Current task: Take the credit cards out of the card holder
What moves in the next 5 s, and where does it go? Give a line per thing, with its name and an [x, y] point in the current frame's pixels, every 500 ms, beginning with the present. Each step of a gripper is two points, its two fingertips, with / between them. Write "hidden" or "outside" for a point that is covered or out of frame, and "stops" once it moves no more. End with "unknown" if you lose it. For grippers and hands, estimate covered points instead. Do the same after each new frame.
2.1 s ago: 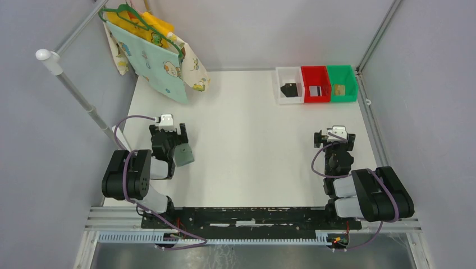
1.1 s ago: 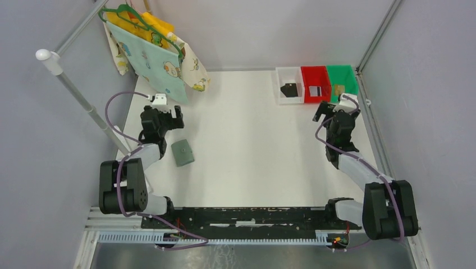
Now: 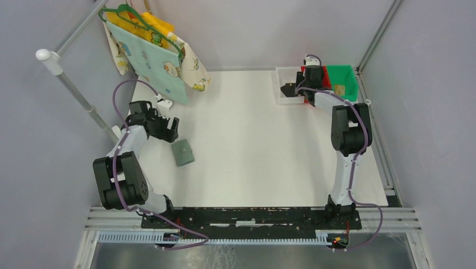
green card holder: [182, 153] [182, 153] [182, 153] [183, 153] [184, 154] [184, 154] [184, 154] [186, 154] [189, 155] [226, 160] [239, 141]
white bin: [289, 85] [277, 91] [255, 107] [246, 111] [240, 111] stops
red bin: [316, 84] [304, 89] [283, 105] [274, 109] [267, 109] stops
green bin: [342, 83] [331, 88] [311, 104] [302, 107] [295, 108] stops
robot's left gripper: [162, 129]/[177, 136] [166, 136]/[175, 141] [168, 137]/[176, 142] [169, 137]/[177, 142] [166, 126]/[178, 135] [152, 134]/[166, 141] [152, 135]/[167, 141] [151, 135]/[167, 141] [151, 134]/[167, 141] [168, 132]/[182, 142] [199, 134]/[210, 141]
robot's right gripper: [299, 88]/[309, 89] [289, 95]/[293, 95] [265, 113]/[270, 113] [251, 113]/[259, 113] [226, 116]/[246, 113] [176, 153]/[193, 141] [178, 158]/[194, 146] [177, 159]/[194, 148] [184, 156]/[194, 149] [224, 158]/[230, 155] [241, 141]/[247, 140]

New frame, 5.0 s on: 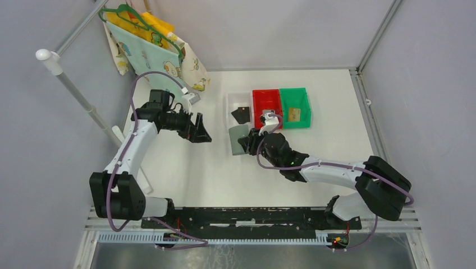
green card holder: [239, 140] [232, 131] [230, 129] [232, 132] [233, 137] [233, 140] [229, 141] [226, 139] [224, 133] [219, 124] [220, 125]
robot's left gripper: [200, 133]/[211, 139] [214, 134]/[224, 136] [225, 137]/[228, 138] [226, 141]/[227, 142] [225, 145]/[225, 146] [225, 146]/[225, 147] [225, 143]/[225, 152] [225, 146]/[226, 152] [223, 144]/[224, 147] [212, 131]/[216, 134] [213, 133]/[217, 136]
robot's right gripper: [240, 139]/[246, 138] [233, 130]/[238, 130] [231, 128]/[237, 128] [240, 121]/[252, 120] [237, 130]/[239, 124] [239, 131]/[238, 128] [235, 131]/[235, 130] [232, 129]/[233, 127] [235, 121]/[248, 117] [226, 125]/[242, 124] [218, 128]/[230, 129]

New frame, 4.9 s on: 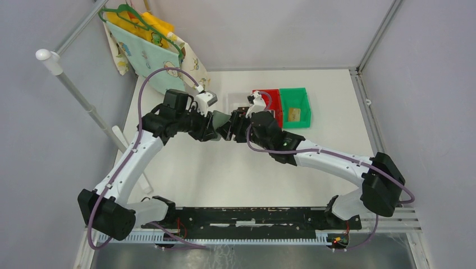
green card holder: [220, 125] [219, 125] [219, 124] [221, 125] [225, 122] [230, 114] [229, 107] [229, 105] [228, 105] [235, 117] [233, 142]
robot's left gripper: [213, 133]/[217, 136] [213, 132]/[217, 135] [212, 131]/[216, 134] [214, 132]/[218, 135] [221, 130]/[225, 133] [230, 123]/[232, 126] [232, 117]/[233, 119] [232, 115]/[233, 117] [232, 116]/[233, 119] [228, 114]/[233, 125] [218, 125]/[225, 145]
robot's right gripper: [218, 129]/[231, 129] [219, 126]/[225, 127] [223, 126]/[223, 126] [232, 130]/[232, 130] [233, 134]/[249, 133] [243, 124]/[253, 121] [244, 116]/[250, 113] [250, 106]/[253, 105] [246, 99]/[247, 99] [241, 96]/[242, 96] [221, 117]/[221, 116]

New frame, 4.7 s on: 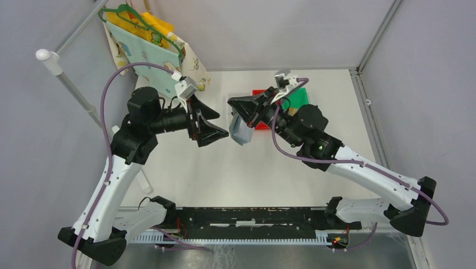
green card holder: [241, 128] [225, 154] [226, 152] [226, 150] [226, 149] [227, 147] [227, 145] [227, 143] [228, 141] stops
robot's left gripper: [221, 116]/[229, 133] [218, 132]/[224, 152] [222, 145]/[222, 149] [221, 143]/[221, 143] [221, 149]/[221, 149] [221, 139]/[221, 159] [223, 139]/[223, 146] [225, 139]/[225, 139] [225, 130]/[225, 130] stops
robot's right gripper: [229, 99]/[230, 99] [219, 127]/[220, 127] [213, 127]/[213, 127] [220, 132]/[229, 114] [232, 146]/[233, 129] [227, 136]/[227, 136] [238, 140]/[238, 140] [234, 137]/[233, 134] [247, 152]/[248, 132] [245, 153]/[247, 130] [239, 159]/[237, 132]

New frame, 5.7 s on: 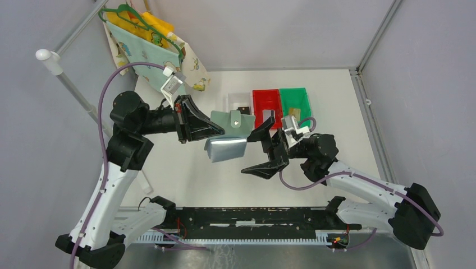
robot's left gripper: [225, 129]/[225, 129] [225, 128]/[225, 128] [225, 127]/[225, 127] [224, 126]/[224, 126] [224, 126]/[224, 126] [224, 126]/[224, 126] [217, 117]/[218, 139] [213, 131]/[215, 149] [218, 137]/[218, 137] [221, 138]/[221, 138] [220, 145]/[220, 145]
robot's right gripper: [241, 169]/[236, 141] [235, 158]/[234, 132] [232, 156]/[234, 129] [229, 155]/[231, 130] [230, 142]/[233, 127] [232, 135]/[233, 122] [228, 129]/[228, 127] [224, 133]/[224, 131] [228, 145]/[226, 126] [239, 141]/[238, 128] [229, 132]/[228, 126]

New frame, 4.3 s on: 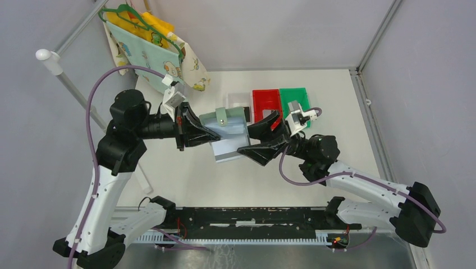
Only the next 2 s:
robot's left gripper: [220, 136]/[220, 136] [220, 143]/[220, 143] [220, 139]/[217, 160] [213, 134]/[216, 148] [222, 134]/[222, 134]
robot's right gripper: [237, 148]/[236, 130] [234, 137]/[232, 122] [224, 128]/[224, 128] [227, 124]/[227, 124] [227, 130]/[226, 127]

